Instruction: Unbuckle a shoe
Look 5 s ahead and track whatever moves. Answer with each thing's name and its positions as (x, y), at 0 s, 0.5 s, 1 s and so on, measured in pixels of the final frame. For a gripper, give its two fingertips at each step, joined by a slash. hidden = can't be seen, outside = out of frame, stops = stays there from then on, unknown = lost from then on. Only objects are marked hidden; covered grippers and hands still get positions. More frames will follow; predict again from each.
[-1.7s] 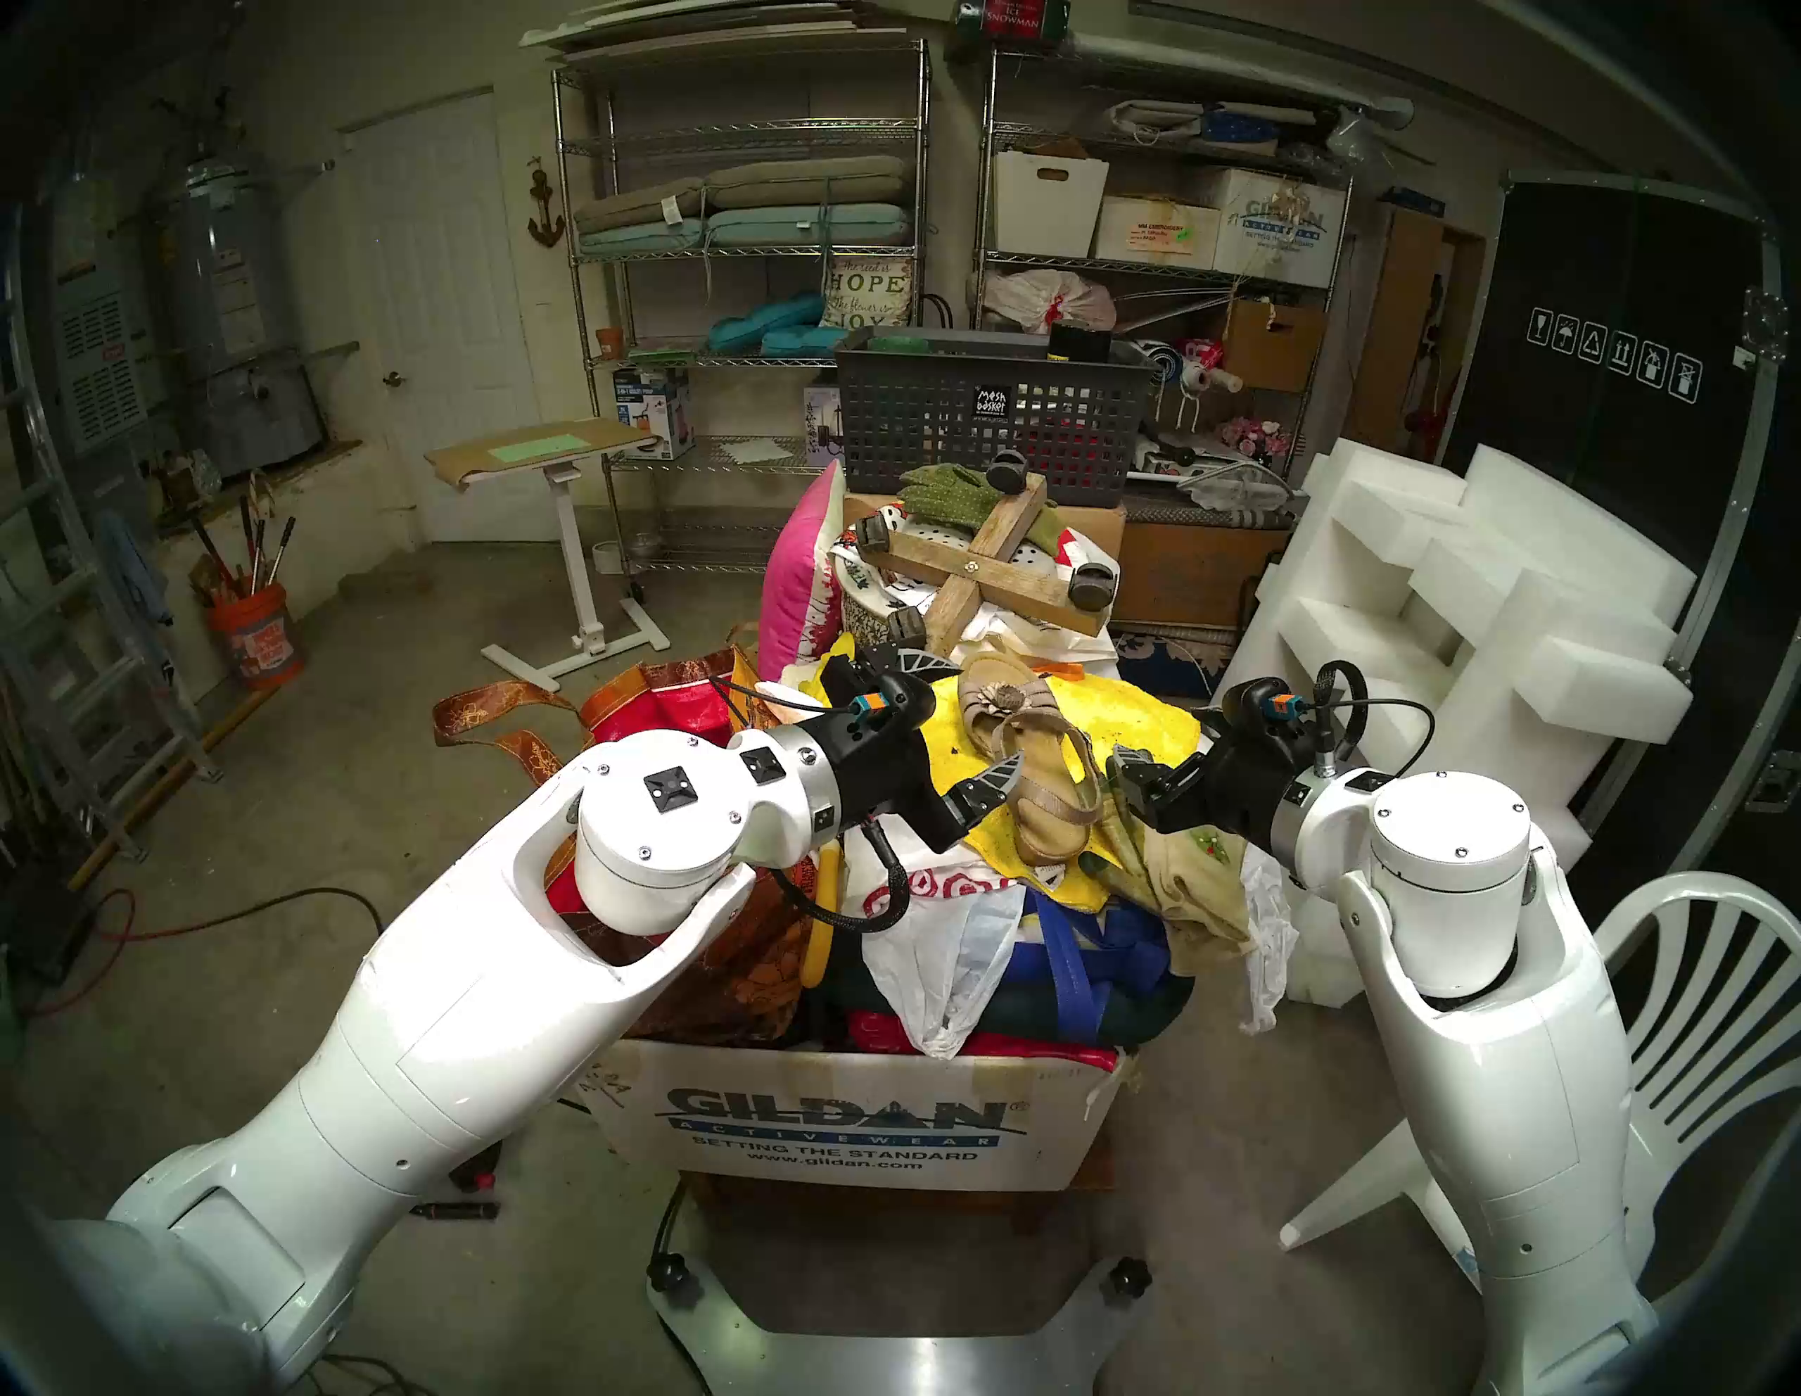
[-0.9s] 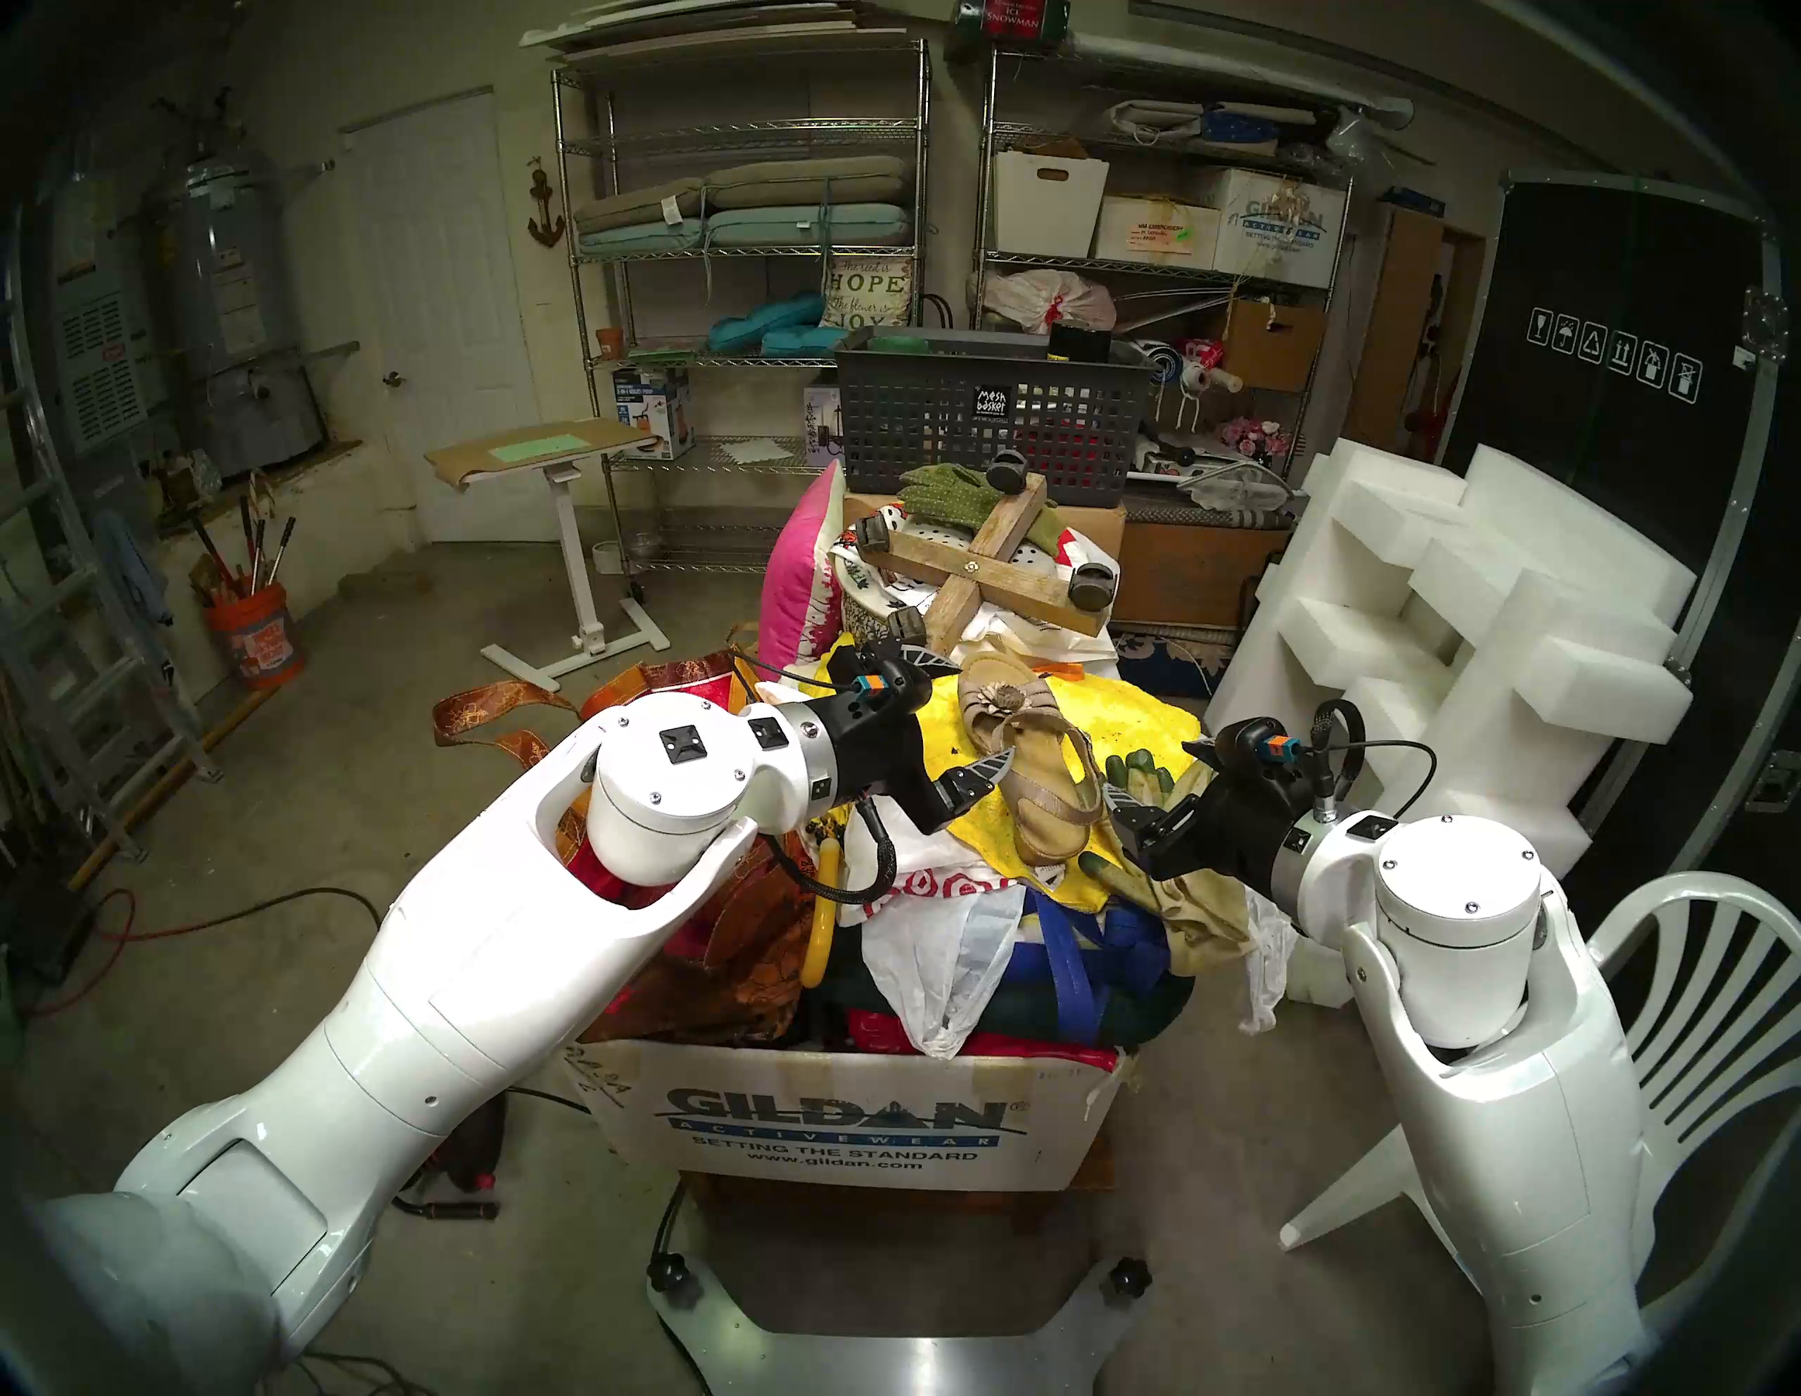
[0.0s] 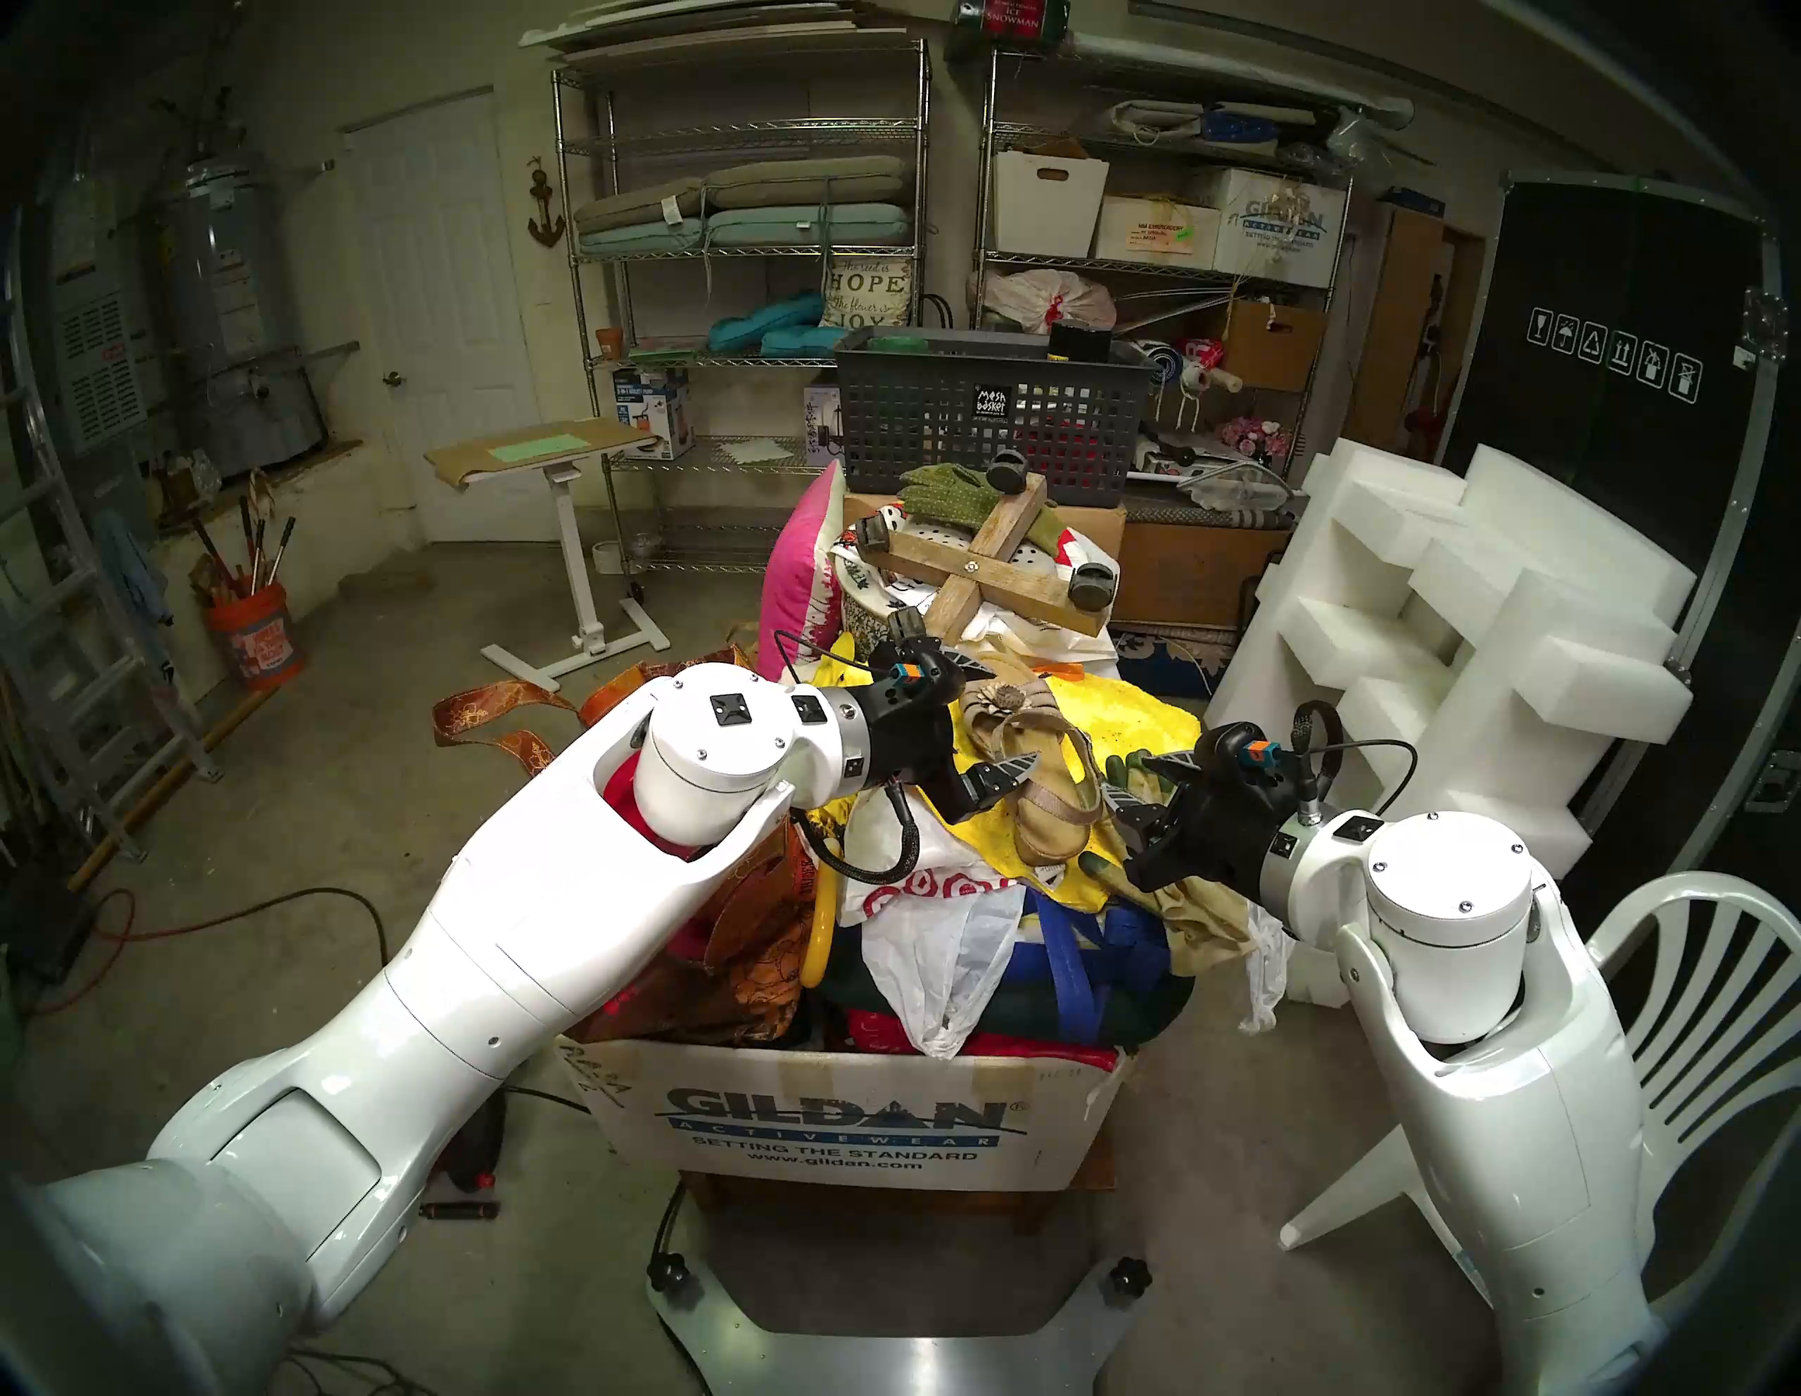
robot's left gripper: (997, 674)/(1041, 751) (1009, 677)/(1048, 751) (1025, 681)/(1056, 746) (1048, 687)/(1076, 751) (1057, 708)/(1073, 748) (1071, 717)/(1075, 726) (1075, 719)/(1077, 724) (1076, 721)/(1078, 726) (1072, 721)/(1074, 726) stops
robot's right gripper: (1146, 757)/(1099, 787) (1130, 759)/(1090, 787) (1125, 748)/(1084, 777) (1124, 753)/(1090, 779) (1132, 760)/(1096, 788) (1120, 764)/(1084, 792) (1113, 763)/(1085, 784) (1121, 766)/(1099, 783) (1124, 767)/(1089, 795) (1099, 773)/(1074, 792) (1105, 773)/(1094, 781)

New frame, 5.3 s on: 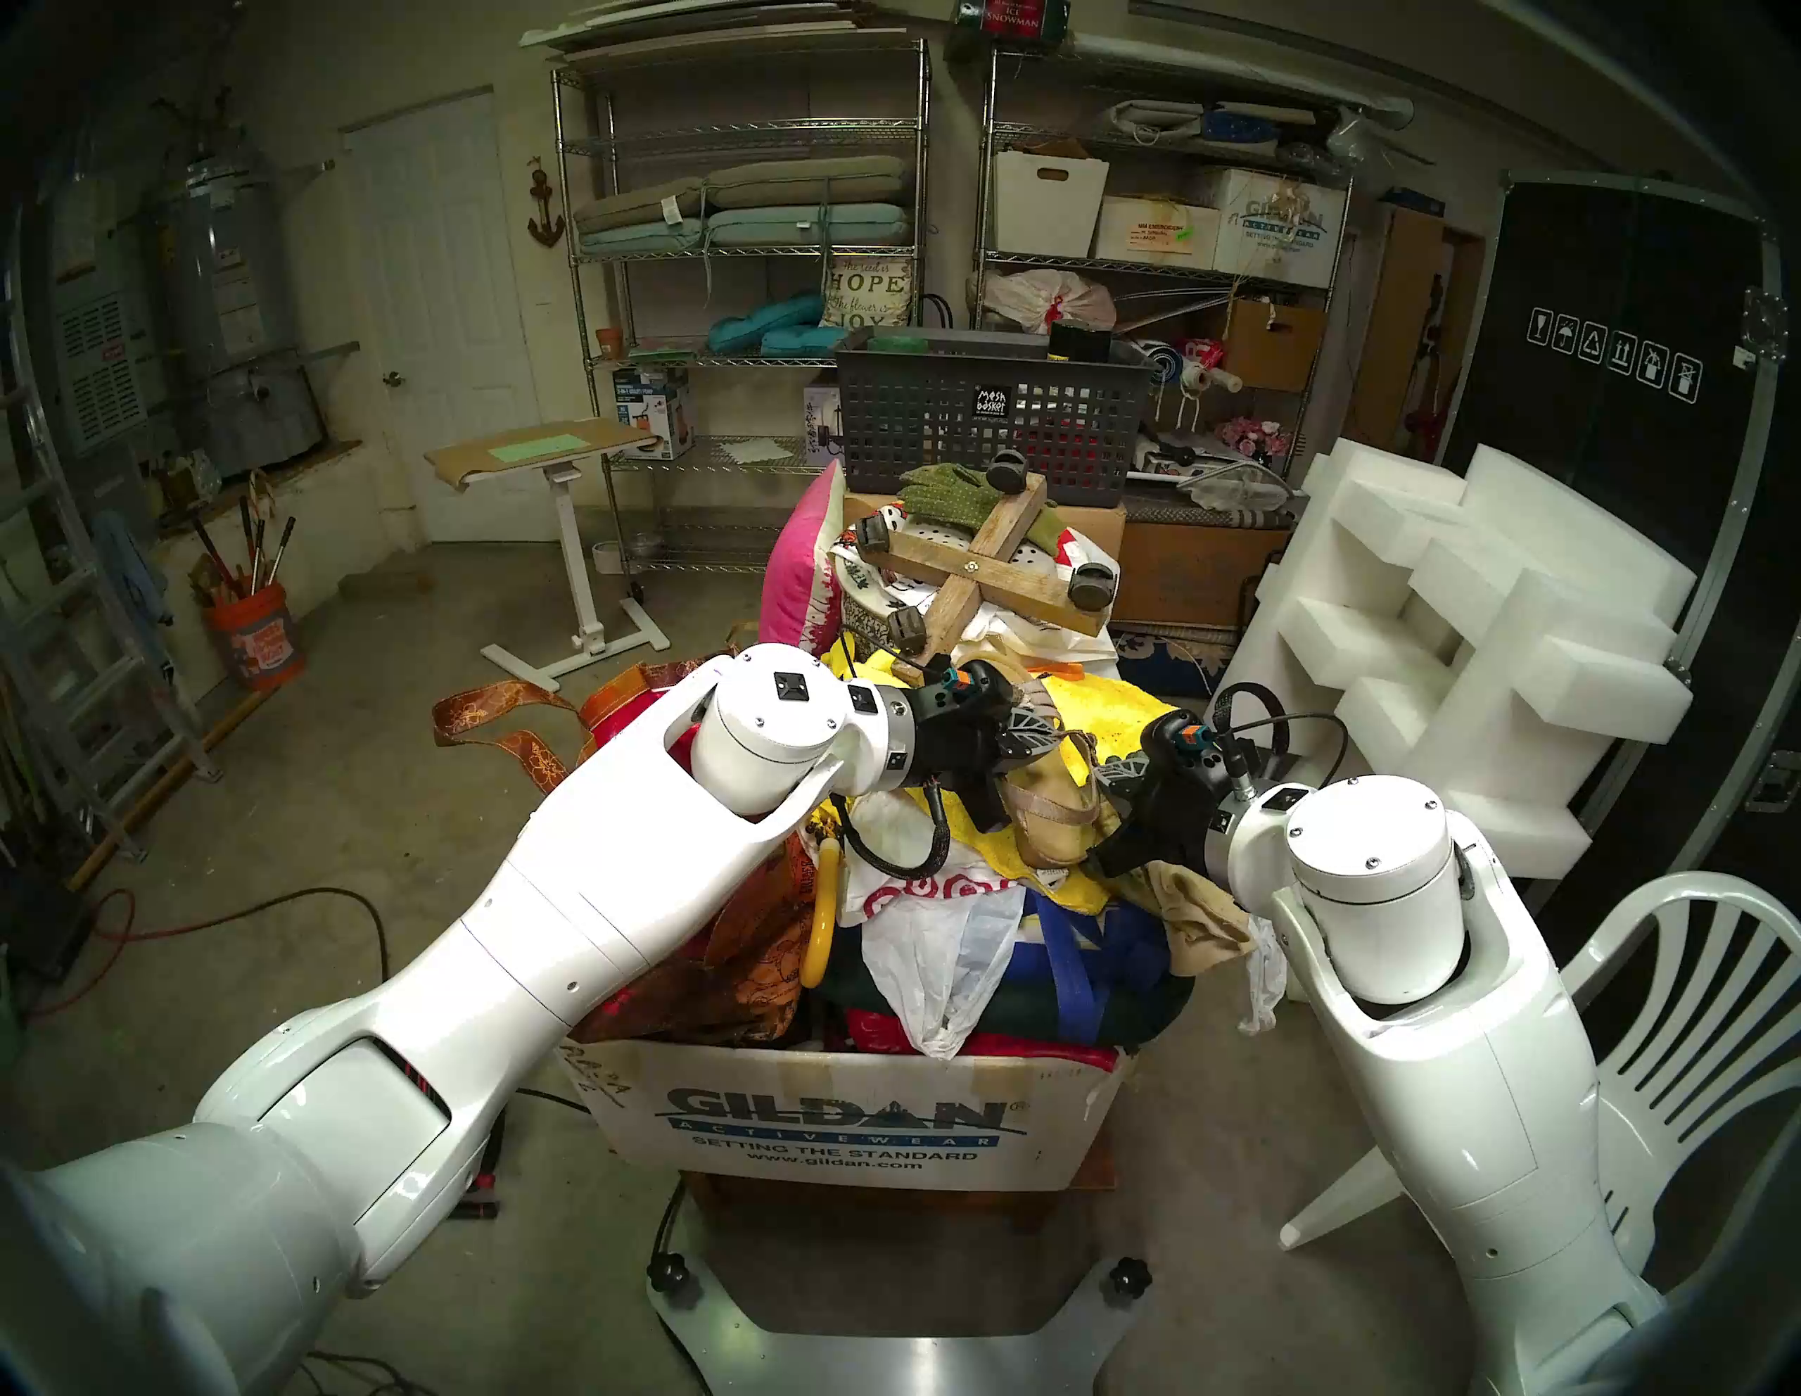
robot's right gripper: (1099, 768)/(1097, 770) (1095, 755)/(1093, 757) (1093, 746)/(1090, 748) (1105, 753)/(1087, 764) (1115, 769)/(1091, 785) (1118, 753)/(1068, 786) (1118, 739)/(1056, 780) (1108, 747)/(1082, 764) (1125, 754)/(1099, 772) (1129, 741)/(1096, 766) (1133, 720)/(1095, 747)

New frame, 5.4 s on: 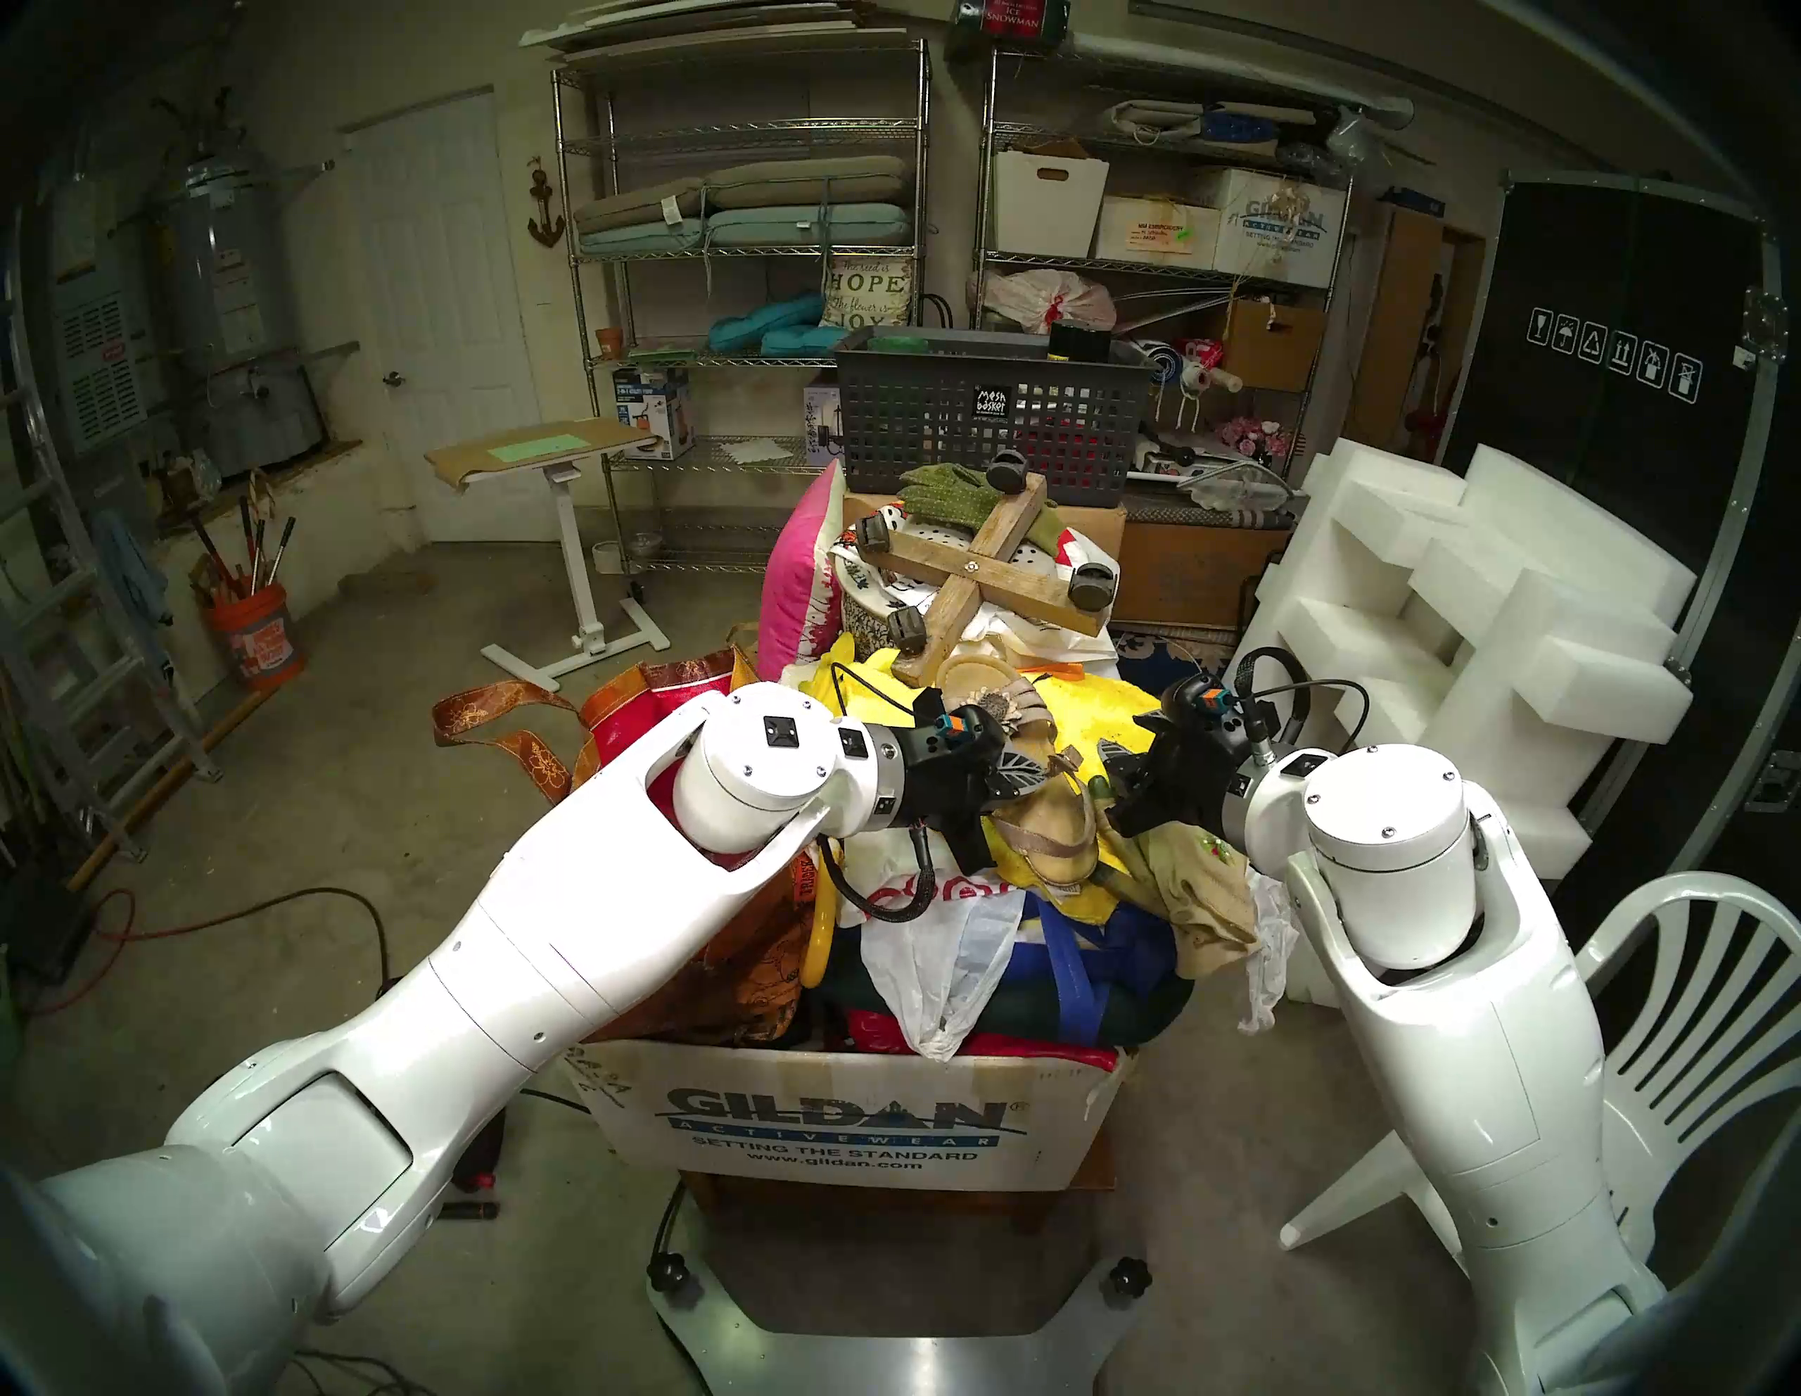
robot's left gripper: (1047, 775)/(1048, 779) (1037, 749)/(1038, 752) (1043, 747)/(1044, 751) (1051, 755)/(1052, 759) (1050, 760)/(1051, 764) (1039, 709)/(1055, 775) (1059, 733)/(1068, 768) (1046, 705)/(1061, 764) (1063, 721)/(1071, 758) (1064, 715)/(1073, 751) (1078, 719)/(1085, 754)

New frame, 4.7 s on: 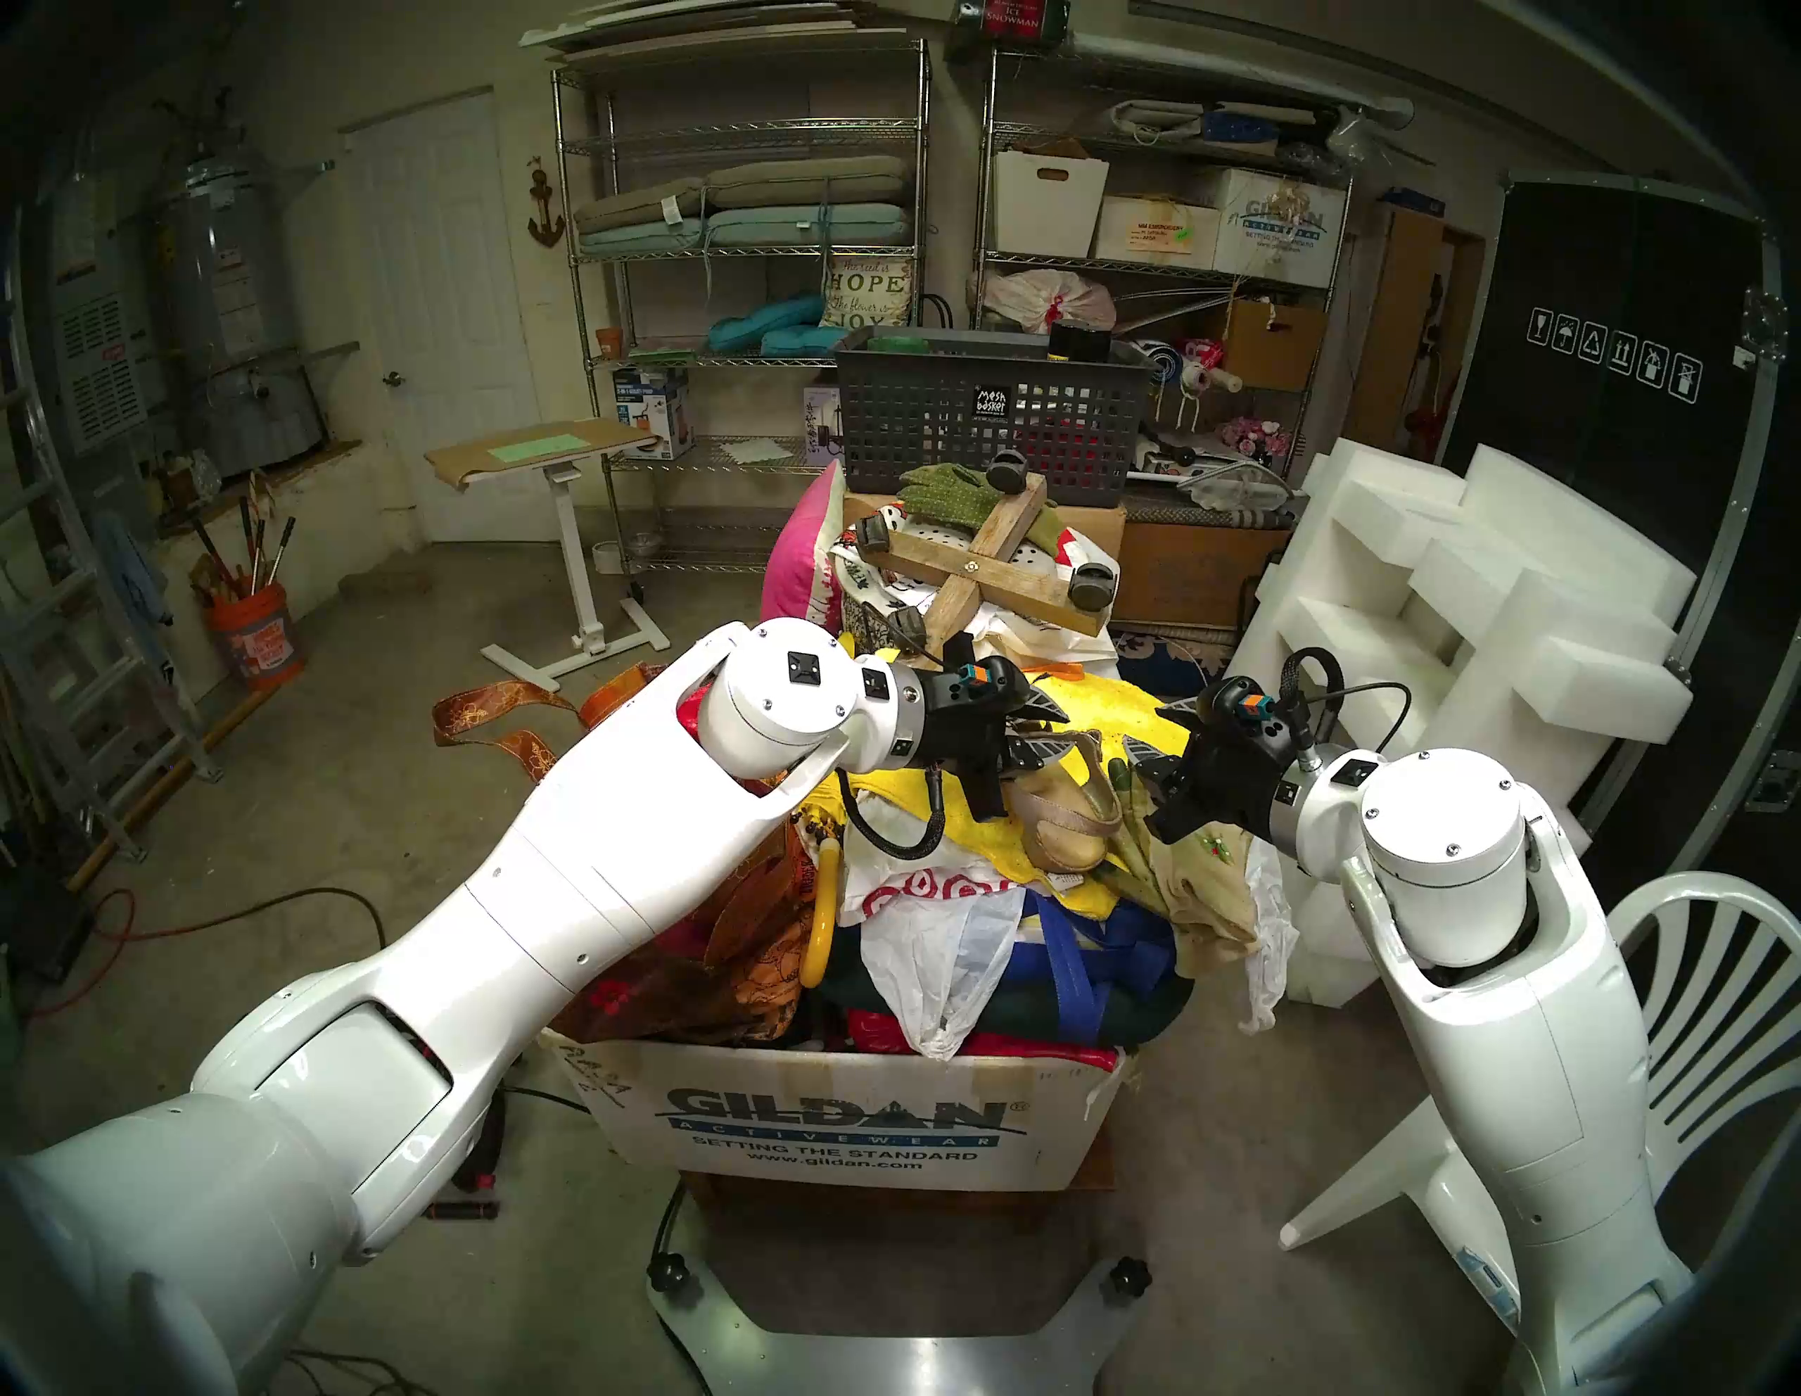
robot's right gripper: (1161, 706)/(1122, 740) (1163, 707)/(1123, 741) (1166, 708)/(1126, 742) (1167, 710)/(1127, 744) (1167, 710)/(1127, 743) (1153, 718)/(1115, 754) (1126, 728)/(1100, 756) (1129, 732)/(1104, 761) (1129, 750)/(1103, 783) (1122, 742)/(1088, 784) (1104, 739)/(1071, 781)

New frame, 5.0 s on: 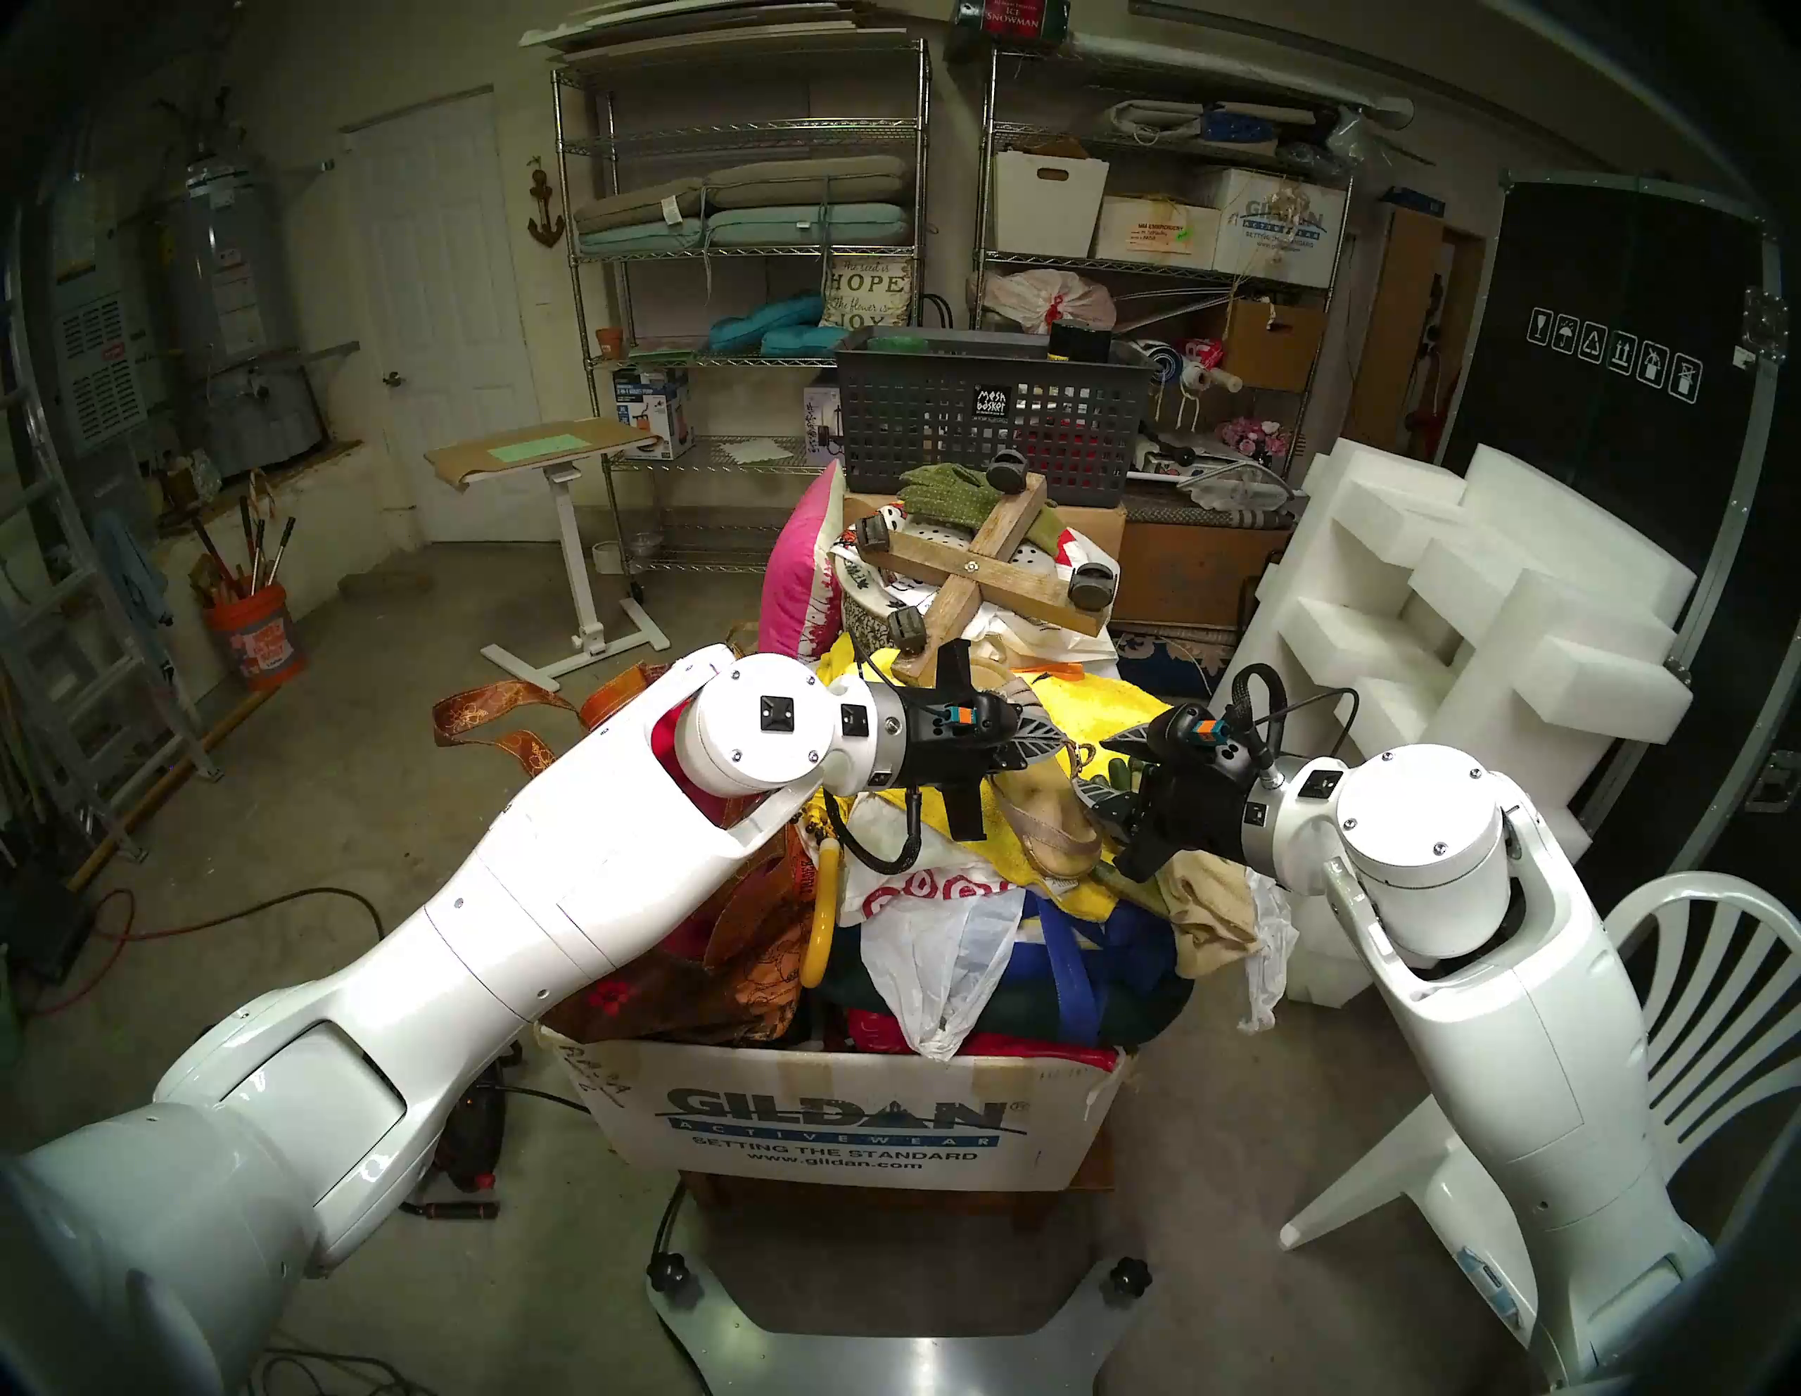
robot's right gripper: (1104, 739)/(1071, 781) (1116, 729)/(1083, 766) (1126, 725)/(1095, 761) (1137, 722)/(1103, 765) (1117, 713)/(1082, 755) (1121, 712)/(1088, 753) (1123, 710)/(1090, 752) (1164, 702)/(1126, 743) (1137, 734)/(1103, 777) stops

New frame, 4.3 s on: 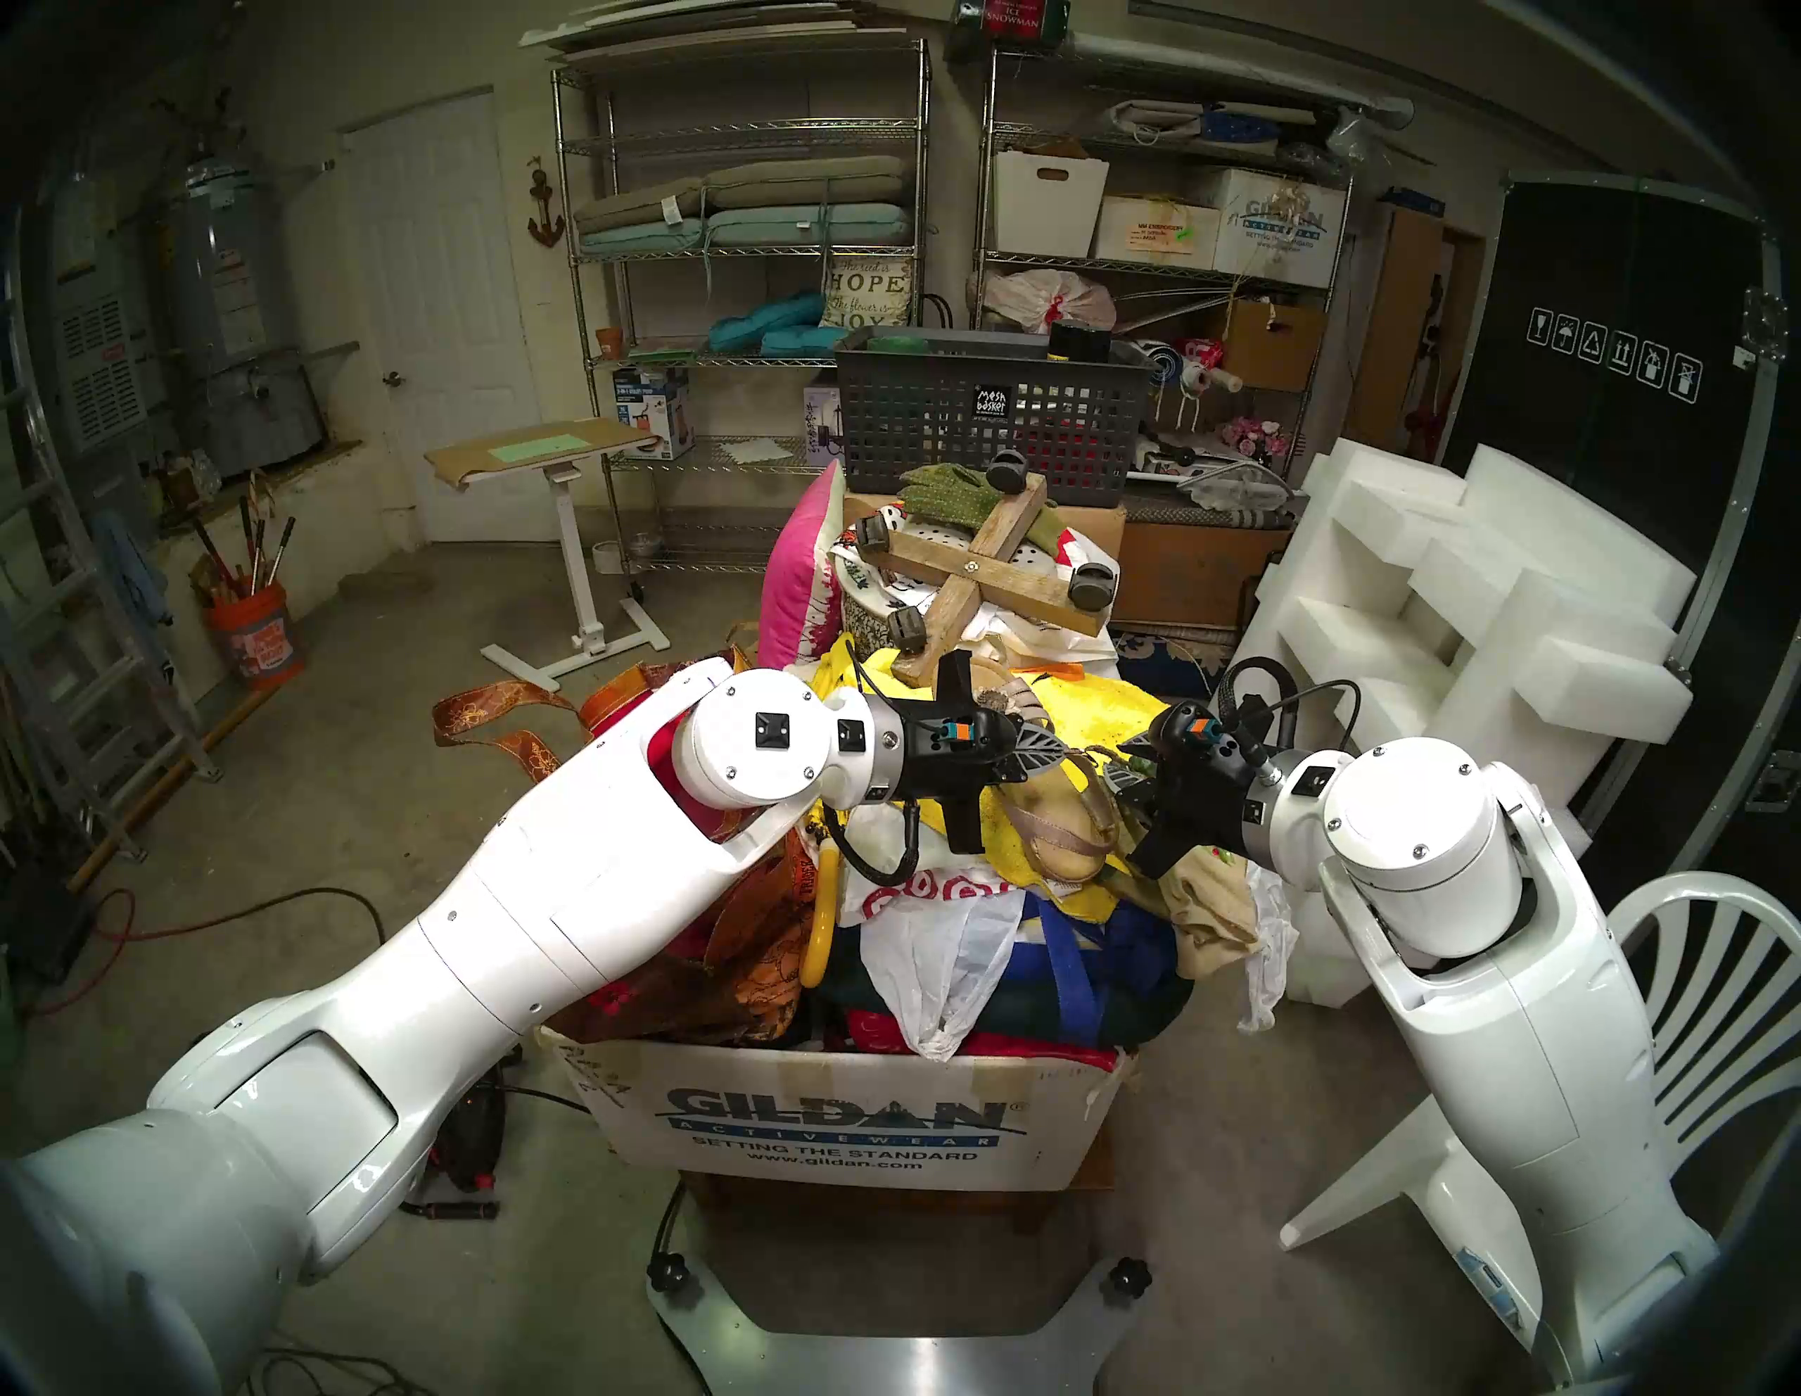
robot's right gripper: (1127, 736)/(1098, 774) (1143, 726)/(1118, 757) (1107, 756)/(1083, 787) (1099, 756)/(1078, 783) (1117, 748)/(1095, 773) (1098, 760)/(1077, 787) stops

